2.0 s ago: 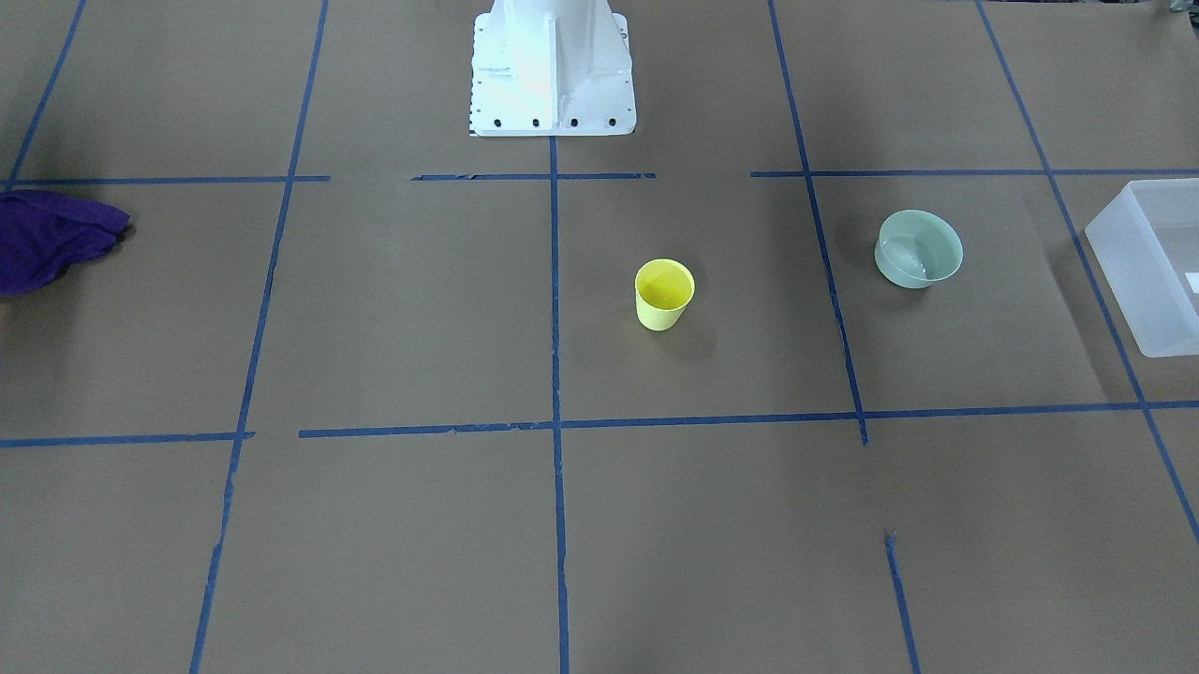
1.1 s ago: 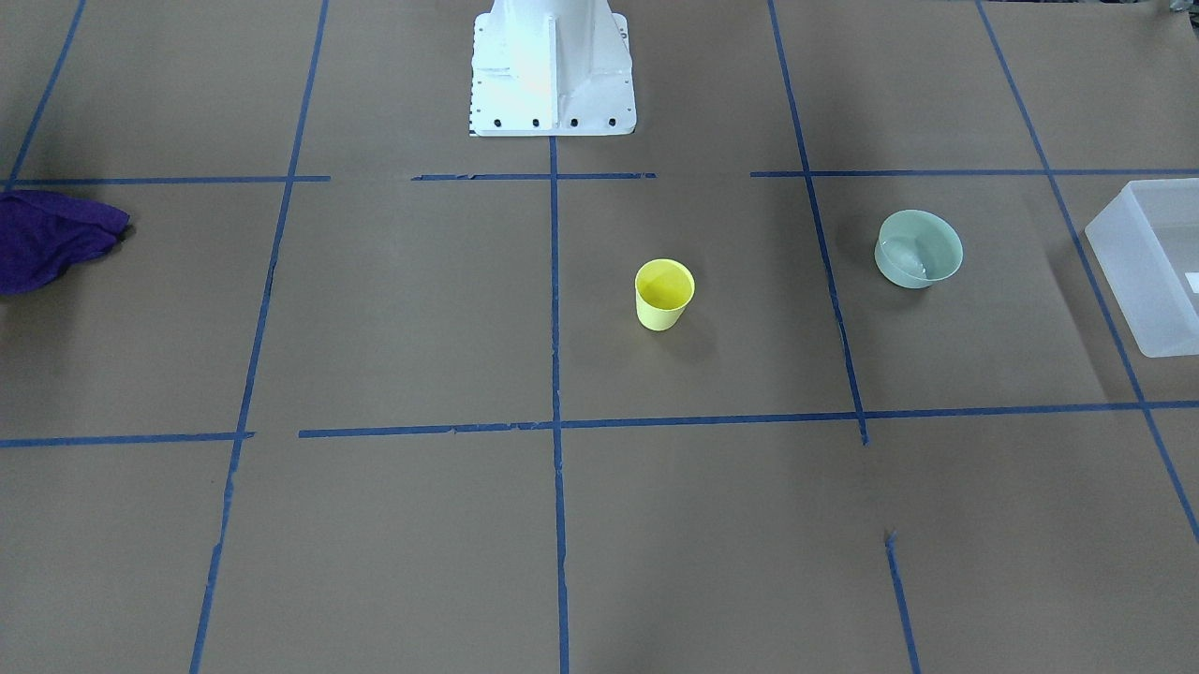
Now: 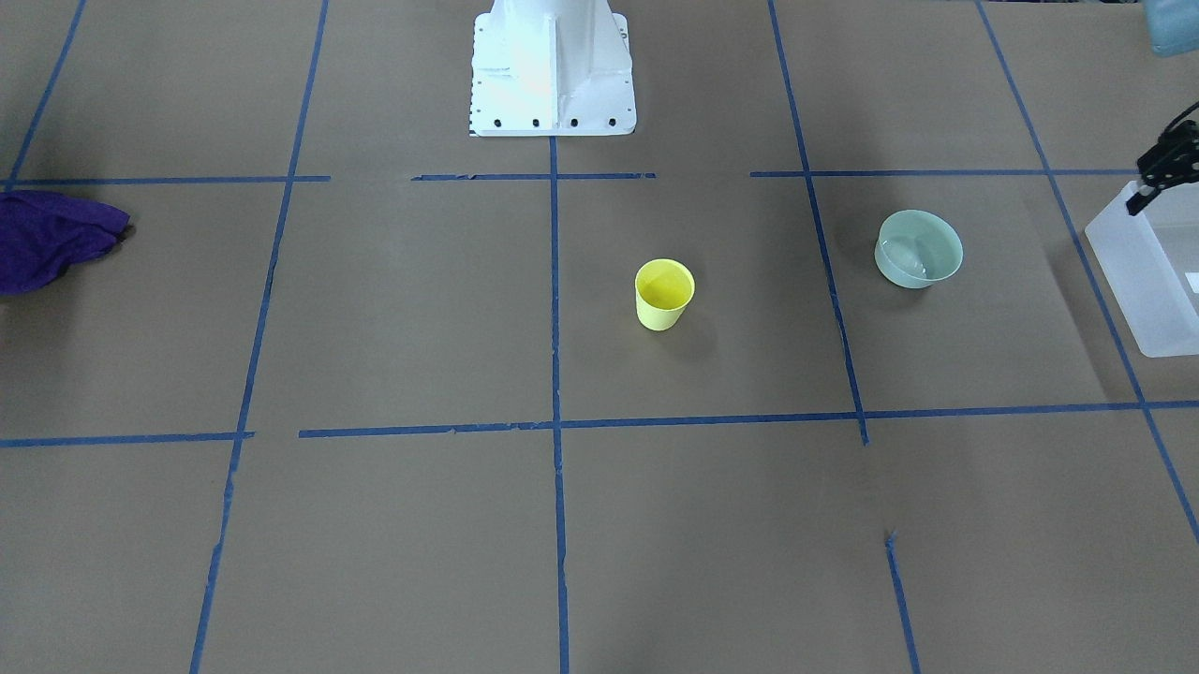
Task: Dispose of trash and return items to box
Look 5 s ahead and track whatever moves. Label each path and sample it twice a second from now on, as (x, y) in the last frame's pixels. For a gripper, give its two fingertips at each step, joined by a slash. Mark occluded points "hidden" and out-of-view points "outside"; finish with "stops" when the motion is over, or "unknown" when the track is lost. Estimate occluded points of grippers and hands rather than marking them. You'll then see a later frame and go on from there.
yellow cup: (663, 294) (663, 294) (663, 294) (663, 294) (663, 294) (663, 294) (664, 293) (677, 286) (710, 273) (906, 269) hidden
robot's left gripper: outside/(1133, 212) (972, 241)/(911, 221) (813, 236)/(755, 226) (746, 258)/(684, 258) (734, 265)/(672, 266) (728, 279)/(667, 280) (718, 294)/(668, 295) (687, 292)/(684, 292) (724, 283)/(721, 283) (920, 280)/(917, 280) (1160, 277)/(1156, 277)

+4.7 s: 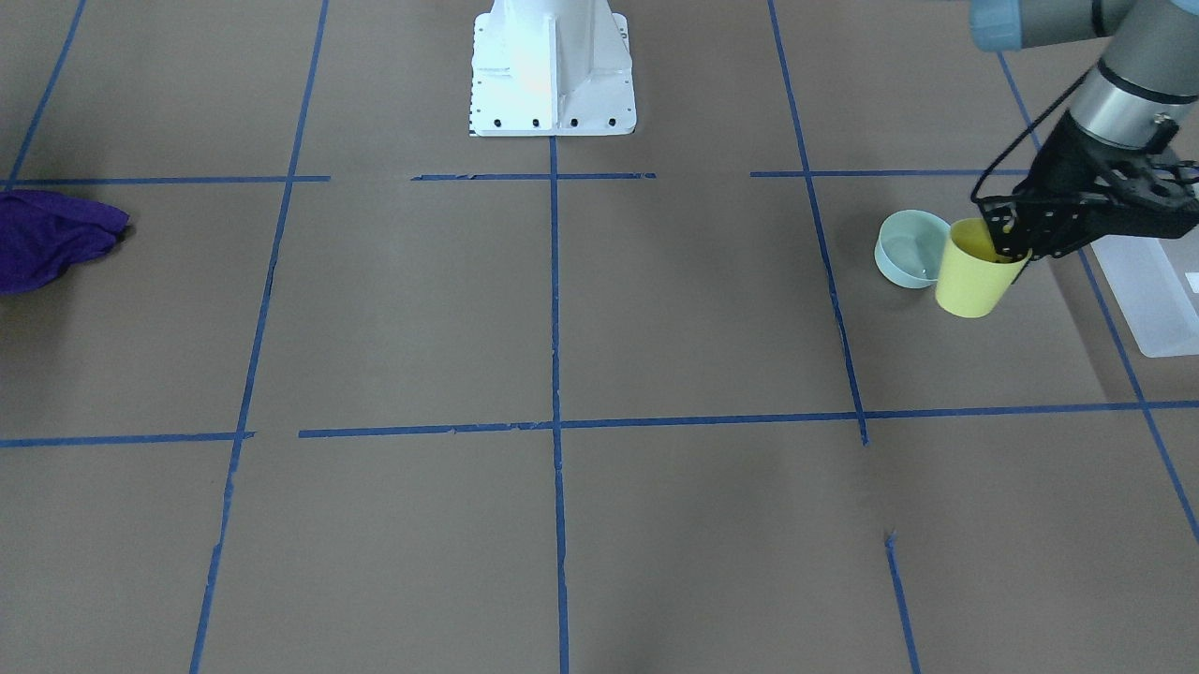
yellow cup: (978, 268) hidden hidden hidden hidden (1187, 247) stops
robot's left gripper: (1001, 280)/(998, 280) outside outside outside outside outside/(1197, 252) outside outside outside outside outside
robot's right gripper: outside outside outside outside outside outside outside outside (40, 202)/outside (34, 221)/outside (1, 214)/outside

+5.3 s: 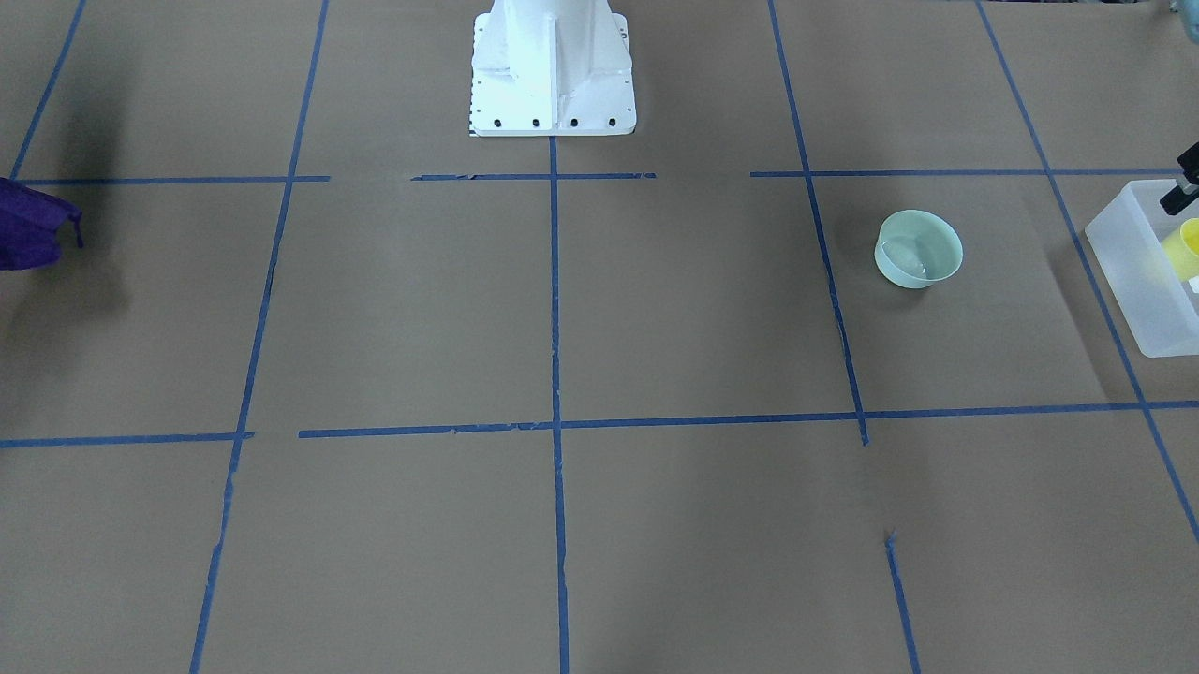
robot's left gripper: outside/(1171, 210) outside/(1136, 217) (1091, 242)/(1029, 228) (1050, 257)/(986, 249) (1007, 251)/(950, 241) (974, 245)/(921, 234) (956, 250)/(925, 244) (940, 249)/(938, 248) (969, 233)/(967, 233) outside outside

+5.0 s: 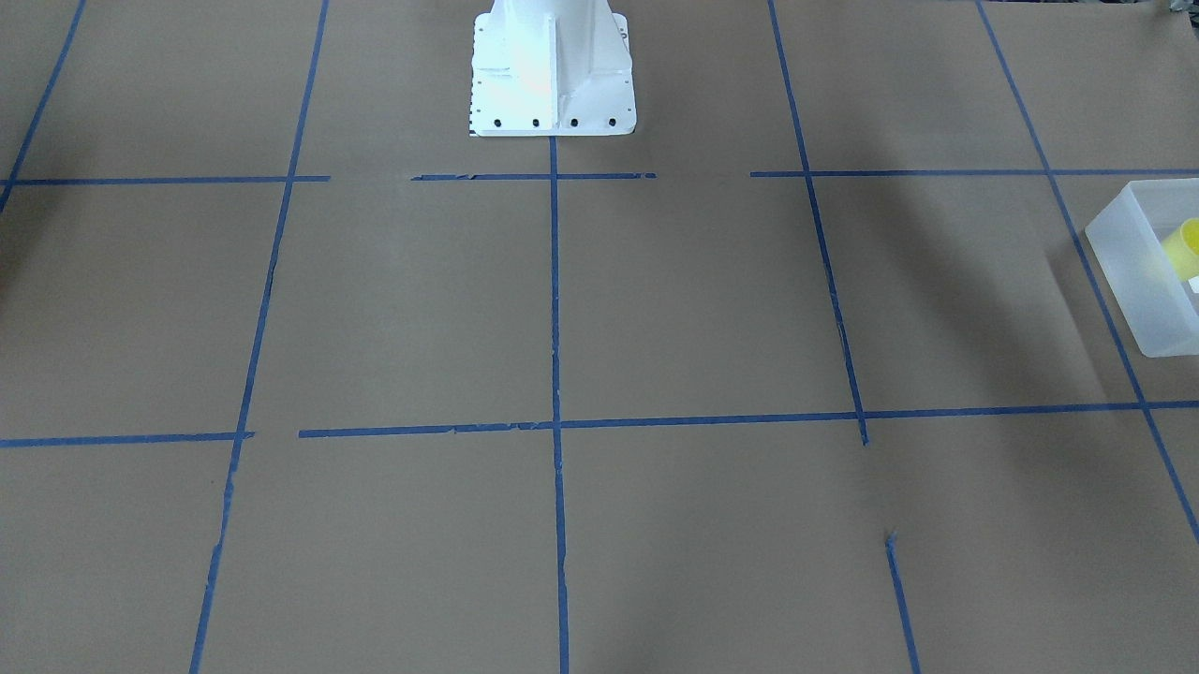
robot's left gripper: outside outside outside outside outside outside outside outside outside/(1196, 219) stops

